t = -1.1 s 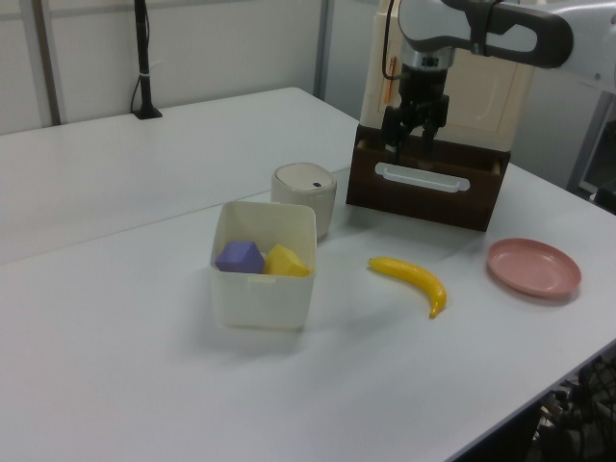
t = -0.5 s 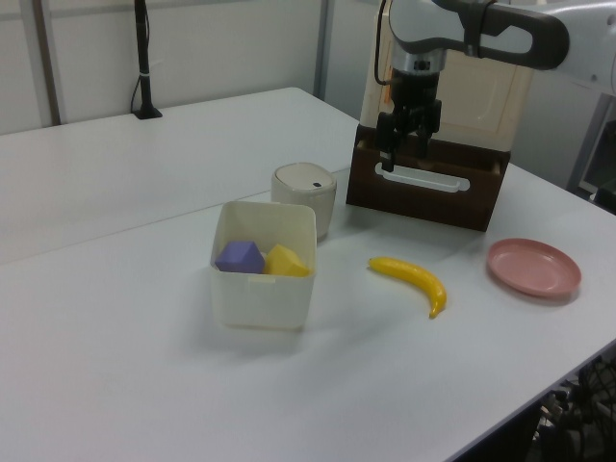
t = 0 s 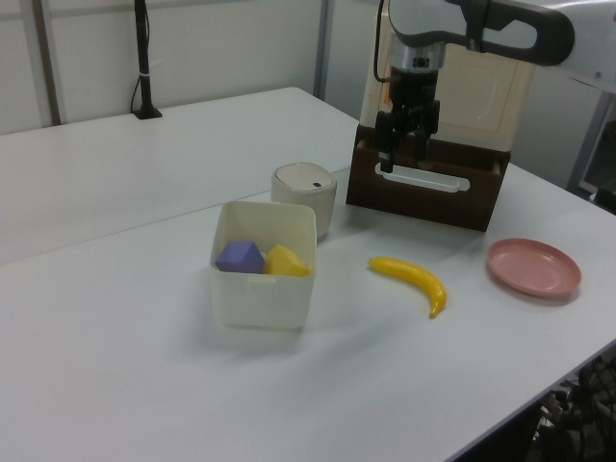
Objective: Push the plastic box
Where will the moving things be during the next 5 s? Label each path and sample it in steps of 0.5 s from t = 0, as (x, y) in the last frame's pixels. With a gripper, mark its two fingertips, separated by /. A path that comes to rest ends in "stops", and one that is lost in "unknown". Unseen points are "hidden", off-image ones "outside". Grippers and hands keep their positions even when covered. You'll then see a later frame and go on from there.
white plastic box with blocks: (263, 267) (263, 267) (263, 267) (263, 267) (263, 267) (263, 267) (261, 266) (249, 266) (231, 264) stops
gripper: (417, 159)/(387, 171) (418, 160)/(388, 172) (426, 157)/(396, 168) (418, 166)/(390, 178) (404, 178)/(401, 195) (358, 219)/(361, 240) (323, 249)/(326, 273) (306, 246)/(306, 273) (289, 252)/(286, 280) (305, 220)/(300, 246) (380, 174)/(362, 195)

